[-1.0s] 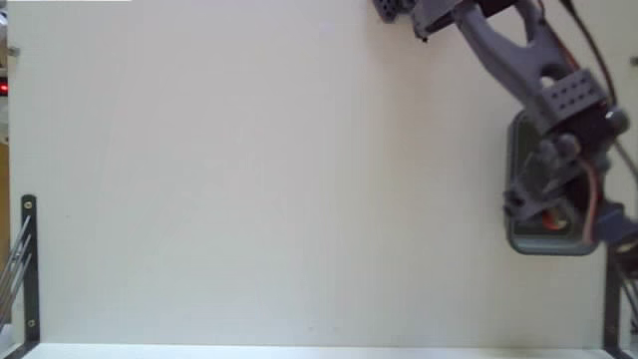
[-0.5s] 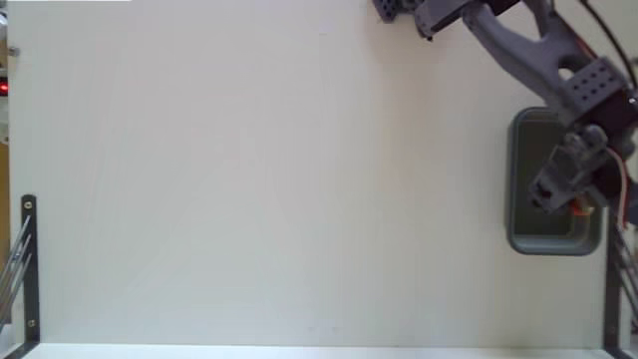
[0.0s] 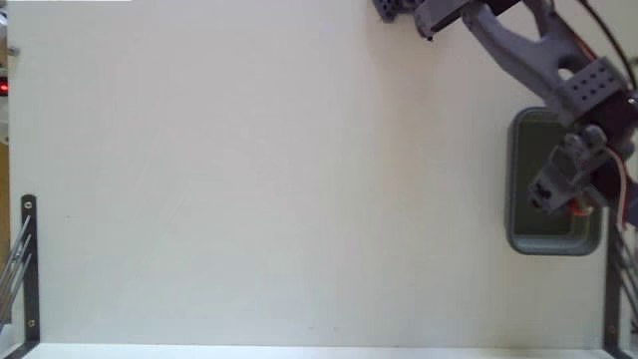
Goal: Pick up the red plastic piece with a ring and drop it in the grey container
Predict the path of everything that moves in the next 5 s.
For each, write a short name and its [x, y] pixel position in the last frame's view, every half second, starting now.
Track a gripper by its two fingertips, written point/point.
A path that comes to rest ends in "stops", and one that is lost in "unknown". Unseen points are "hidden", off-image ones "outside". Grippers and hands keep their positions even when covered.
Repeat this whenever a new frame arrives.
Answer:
red plastic piece with ring: [575, 197] hidden hidden hidden hidden hidden hidden [541, 205] stops
gripper: [589, 193]/[588, 192] [593, 191]/[534, 114] [593, 191]/[534, 114] [593, 191]/[534, 114] [593, 191]/[534, 114] [593, 191]/[534, 114] [593, 191]/[534, 114] [573, 193]/[521, 113] [537, 192]/[496, 108] [494, 181]/[469, 94] [459, 165]/[448, 79]

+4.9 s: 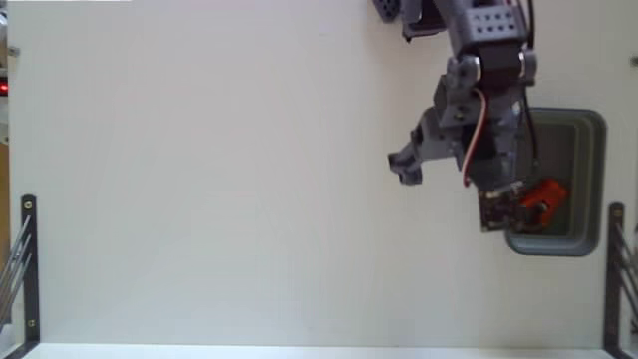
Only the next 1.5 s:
gripper: [464, 168]/[451, 82] [439, 153]/[438, 70] [435, 150]/[435, 67] [435, 150]/[435, 67]

